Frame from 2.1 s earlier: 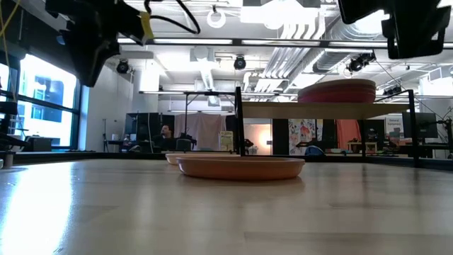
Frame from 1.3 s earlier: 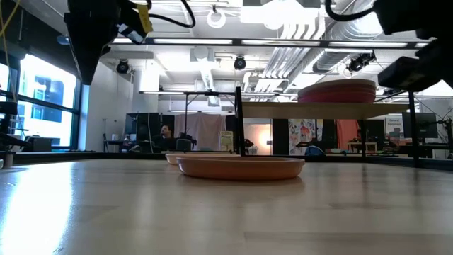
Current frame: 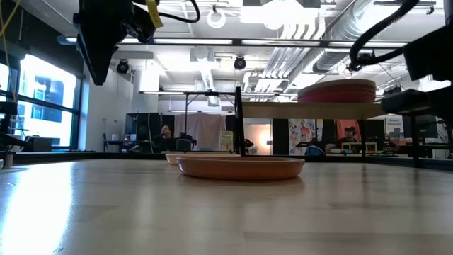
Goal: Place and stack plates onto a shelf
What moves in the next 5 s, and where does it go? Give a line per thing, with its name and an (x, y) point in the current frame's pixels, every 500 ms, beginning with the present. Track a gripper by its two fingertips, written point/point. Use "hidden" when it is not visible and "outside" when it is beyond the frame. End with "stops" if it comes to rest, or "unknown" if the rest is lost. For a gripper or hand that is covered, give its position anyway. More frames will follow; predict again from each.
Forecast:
beige plate: hidden hidden hidden (345, 117) (316, 99) (267, 70) (262, 72) (265, 84) (273, 89) (278, 91) (272, 93)
robot's left gripper: (100, 85)/(102, 82) (100, 85)/(102, 82) (100, 85)/(102, 82) (101, 85)/(103, 83) (105, 86)/(107, 84) (125, 88)/(126, 89) (134, 93)/(134, 96) (137, 98)/(137, 100) stops
robot's right gripper: outside outside (451, 148)/(451, 148) (349, 108)/(349, 108) (288, 75)/(288, 75) (275, 60)/(275, 60) (282, 65)/(282, 65) (284, 81)/(284, 81) (294, 88)/(294, 88) (294, 88)/(294, 88) (288, 93)/(288, 93)

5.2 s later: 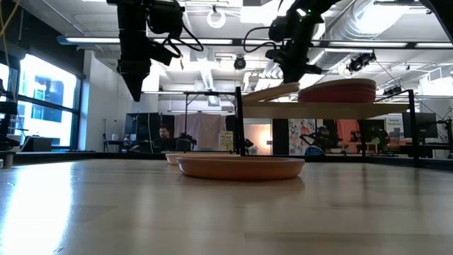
stack of red and beige plates: (337, 93) (342, 92) (346, 92) stops
robot's left gripper: (138, 99)/(138, 101) (138, 99)/(138, 101) (138, 99)/(138, 101) (139, 99)/(139, 101) (139, 99)/(139, 101) (141, 102)/(142, 102) (160, 94)/(158, 91) (164, 82)/(160, 77) (185, 97)/(179, 95) (195, 140)/(186, 141) (190, 169)/(181, 173)
robot's right gripper: (286, 93)/(286, 93) (292, 101)/(292, 101) (302, 103)/(302, 103) (295, 103)/(295, 103) (294, 103)/(296, 103) (288, 83)/(291, 85) (277, 61)/(279, 64) (273, 35)/(275, 40) outside/(291, 2) outside outside

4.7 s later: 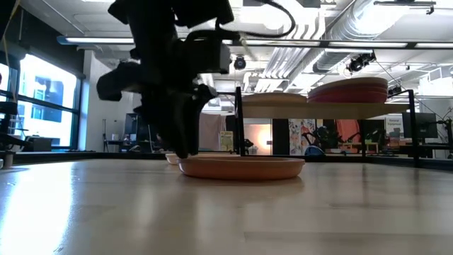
terracotta plate: (241, 168) (239, 168) (215, 160) (215, 130) (203, 100) (208, 53) (213, 45) (224, 42) (230, 38) stops
robot's left gripper: (195, 153)/(186, 156) (191, 171)/(182, 176) (184, 174)/(183, 174) (187, 134)/(187, 134) (177, 102)/(177, 102) (180, 54)/(180, 54) (184, 47)/(184, 47) (196, 49)/(196, 49) (207, 43)/(207, 43) (206, 44)/(206, 44) (207, 47)/(205, 49)
robot's right gripper: outside outside outside outside outside outside/(296, 5) (273, 25)/(278, 29) (258, 35)/(264, 39) (259, 37)/(264, 41) stops

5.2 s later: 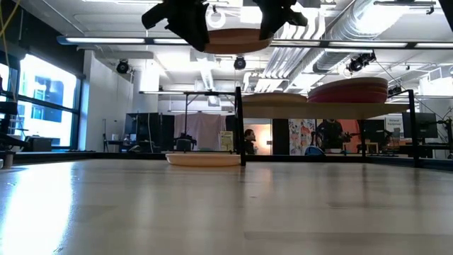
terracotta plate: (233, 41) (247, 56) (260, 65) (270, 75) (272, 87) (274, 93) stops
robot's left gripper: (208, 46)/(204, 50) (208, 42)/(204, 48) (203, 45)/(201, 50) (198, 52)/(198, 57) (198, 53)/(198, 58) (198, 53)/(198, 58) (198, 53)/(198, 58) (198, 53)/(198, 58) (174, 70)/(175, 73) (158, 78)/(160, 80) (147, 79)/(148, 82)
robot's right gripper: (262, 41)/(262, 41) (271, 49)/(271, 49) (282, 61)/(282, 61) (292, 74)/(292, 74) (292, 88)/(292, 88) (293, 94)/(293, 94) (290, 92)/(292, 94) (291, 89)/(295, 92) (272, 65)/(275, 69) (271, 71)/(274, 75) (271, 84)/(274, 88)

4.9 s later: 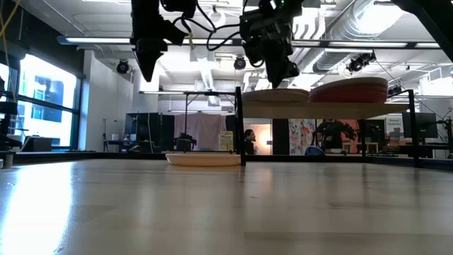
light peach plate: (204, 159) (204, 159) (204, 159) (204, 159) (204, 159) (204, 159) (204, 159) (194, 158) (180, 142) (183, 94) (191, 68)
robot's left gripper: (148, 79)/(149, 82) (147, 79)/(148, 82) (149, 81)/(150, 83) (164, 86)/(164, 86) (169, 118)/(165, 120) (172, 141)/(165, 144) (175, 162)/(168, 166) (170, 165)/(169, 165) (162, 146)/(162, 146) (155, 93)/(155, 93) (151, 77)/(151, 77)
robot's right gripper: (272, 82)/(274, 86) (271, 88)/(274, 91) (269, 76)/(272, 80) (279, 57)/(282, 62) (292, 29)/(295, 34) (296, 23)/(298, 28) (296, 23)/(298, 29) (296, 27)/(298, 32) (284, 26)/(287, 31) (279, 30)/(284, 35) (264, 44)/(272, 50)

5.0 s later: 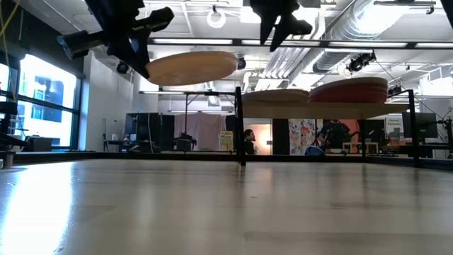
light peach plate: (191, 68) (194, 67) (197, 62) (200, 62) (202, 63) (203, 65) (215, 79) (228, 65) (254, 71) (273, 75) (277, 76)
robot's left gripper: (151, 77)/(151, 77) (153, 76)/(153, 76) (158, 72)/(158, 72) (160, 71)/(160, 71) (166, 67)/(162, 69) (168, 65)/(161, 71) (168, 64)/(161, 70) (168, 65)/(162, 71) (157, 76)/(154, 80) (155, 81)/(155, 83) (157, 82)/(160, 83)
robot's right gripper: (264, 44)/(272, 50) (239, 51)/(247, 57) (235, 58)/(243, 64) (239, 60)/(240, 61) (242, 62)/(242, 62) (243, 63)/(243, 63) (247, 67)/(247, 67) (258, 58)/(258, 58) (277, 65)/(277, 65) (297, 73)/(297, 73) (299, 73)/(299, 73)

